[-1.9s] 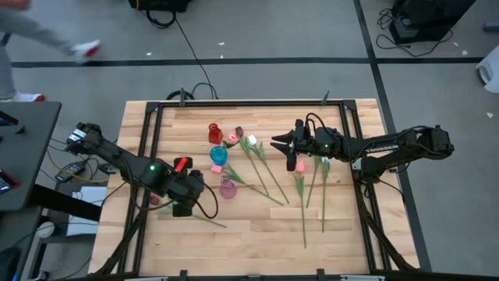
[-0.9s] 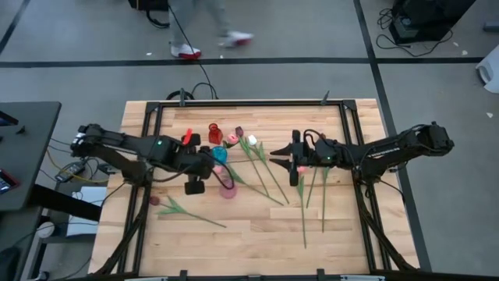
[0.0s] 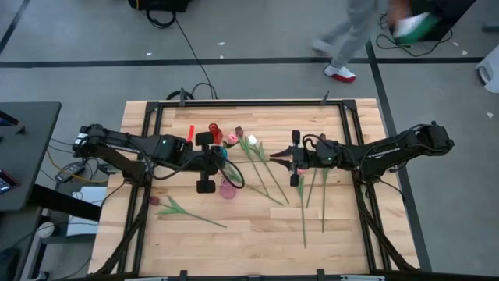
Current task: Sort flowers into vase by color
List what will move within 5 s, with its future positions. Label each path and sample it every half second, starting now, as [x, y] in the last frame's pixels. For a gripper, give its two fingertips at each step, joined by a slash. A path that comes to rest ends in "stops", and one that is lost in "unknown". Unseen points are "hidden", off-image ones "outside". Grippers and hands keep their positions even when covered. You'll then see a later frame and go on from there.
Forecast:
white tulip: [228, 162] [228, 162] [228, 162] [230, 160] [231, 149] [230, 145] [229, 138] [226, 136] [224, 147] [222, 156] [222, 158]
robot's left gripper: [220, 162]/[221, 163] [220, 162]/[220, 163] [221, 162]/[221, 163] [223, 160]/[223, 162] [233, 156]/[233, 164] [238, 180]/[237, 188] [234, 197]/[234, 205] [237, 171]/[238, 178] [237, 162]/[239, 171] [237, 157]/[239, 165] [236, 158]/[236, 160]
robot's right gripper: [269, 160]/[270, 156] [269, 164]/[269, 156] [270, 159]/[270, 156] [270, 157]/[270, 157] [270, 154]/[270, 154] [271, 151]/[271, 151] [270, 148]/[271, 148] [271, 150]/[271, 149] [272, 160]/[272, 159] [272, 163]/[272, 163] [271, 164]/[271, 163]

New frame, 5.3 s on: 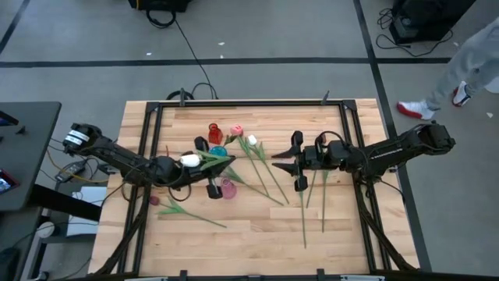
white tulip: [221, 160] [194, 150] [188, 130] [194, 122] [201, 118] [208, 114] [213, 113] [218, 112] stops
robot's left gripper: [234, 157]/[234, 158] [204, 154]/[204, 154] [195, 131]/[195, 131] [200, 115]/[200, 115] [209, 116]/[209, 116] [207, 118]/[210, 121] [195, 129]/[200, 136] [196, 175]/[197, 184] [199, 186]/[197, 196] [198, 202]/[195, 212] [204, 219]/[202, 228]
robot's right gripper: [272, 164]/[272, 156] [278, 165]/[278, 156] [273, 164]/[273, 154] [271, 163]/[271, 154] [271, 164]/[271, 154] [271, 163]/[271, 154] [271, 161]/[271, 152] [271, 164]/[271, 155] [270, 169]/[270, 160] [264, 180]/[265, 171] [254, 190]/[254, 180]

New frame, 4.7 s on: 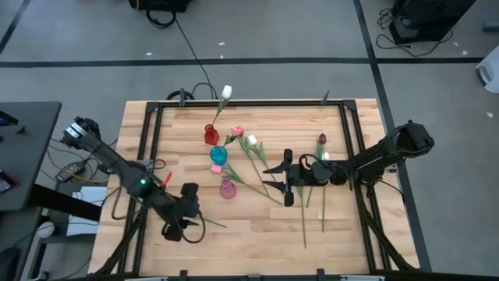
dark purple tulip: [185, 212] [185, 212] [185, 212] [185, 212] [185, 212] [185, 210] [193, 205] [200, 201] [206, 197] [210, 194] [210, 194]
robot's left gripper: [202, 214]/[199, 224] [203, 221]/[200, 231] [201, 216]/[199, 226] [200, 209]/[197, 218] [193, 208]/[191, 217] [187, 211]/[187, 213] [193, 207]/[193, 207] [206, 200]/[206, 200] [210, 198]/[210, 198] stops
robot's right gripper: [262, 181]/[262, 172] [246, 195]/[245, 185] [240, 198]/[239, 189] [240, 198]/[239, 189] [241, 198]/[240, 189] [240, 197]/[240, 188] [241, 198]/[240, 189] [241, 198]/[240, 189] [245, 198]/[244, 189] [244, 202]/[242, 192] [242, 198]/[241, 191]

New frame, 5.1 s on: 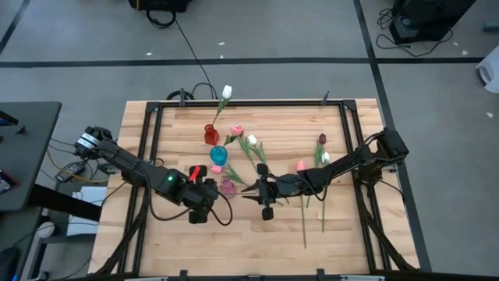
dark purple tulip: [210, 194] [210, 193] [207, 176] [205, 161] [196, 169] [193, 175] [194, 174] [185, 167] [169, 155] [172, 158] [182, 165]
robot's left gripper: [211, 194]/[211, 194] [214, 193]/[214, 196] [221, 202]/[222, 209] [226, 197]/[226, 200] [222, 179]/[222, 182] [217, 174]/[216, 184] [217, 174]/[217, 175] [211, 175]/[211, 175] [195, 155]/[195, 155] [195, 158]/[195, 159] [204, 172]/[204, 173]
robot's right gripper: [242, 197]/[241, 192] [242, 194]/[242, 194] [240, 181]/[240, 181] [242, 173]/[242, 172] [241, 180]/[241, 180] [241, 185]/[241, 185] [239, 183]/[239, 181] [243, 178]/[244, 169] [253, 156]/[254, 147] [254, 145]/[256, 136] [254, 144]/[255, 135]

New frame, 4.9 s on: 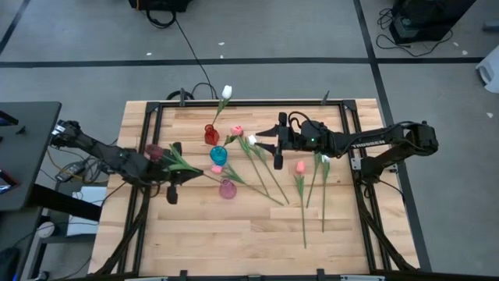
dark purple tulip: [181, 165] [191, 164] [201, 164] [210, 165] [216, 167] stops
dark purple tulip: [316, 168] [316, 168] [316, 168] [316, 168] [316, 168] [316, 168] [316, 168] [316, 168] [317, 169] [316, 169] [306, 172]
robot's left gripper: [203, 172]/[203, 173] [205, 168]/[205, 168] [218, 174]/[218, 174] [219, 176]/[218, 183] [209, 174]/[208, 183] [203, 173]/[203, 182] stops
robot's right gripper: [254, 143]/[256, 134] [254, 147]/[255, 138] [256, 149]/[256, 141] [258, 149]/[259, 141] [260, 169]/[262, 162] [302, 181]/[306, 176] [324, 189]/[328, 184] [324, 190]/[329, 186] [324, 189]/[329, 184] [324, 187]/[328, 183] [322, 191]/[327, 188]

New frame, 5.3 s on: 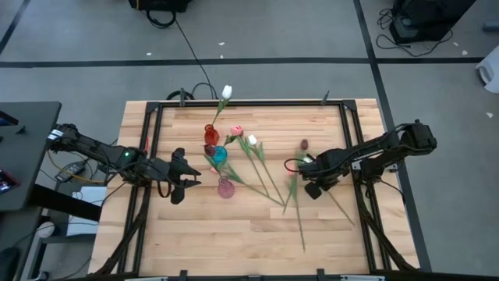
white tulip: [327, 189] [304, 181] [278, 159] [265, 136] [257, 120] [259, 104] [257, 95] [254, 86] [231, 104] [220, 106] [219, 109]
robot's left gripper: [201, 174]/[201, 183] [202, 174]/[202, 183] [205, 178]/[204, 187] [197, 164]/[197, 173] [197, 155]/[198, 164] [203, 152]/[204, 161] [203, 150]/[204, 159] [193, 143]/[195, 152] stops
robot's right gripper: [326, 188]/[327, 188] [300, 177]/[300, 177] [271, 159]/[271, 159] [260, 126]/[260, 126] [256, 119]/[256, 119] [257, 107]/[257, 106] [256, 102]/[256, 102] [251, 91]/[251, 91] [229, 107]/[229, 107] [218, 109]/[218, 109] [216, 111]/[216, 111]

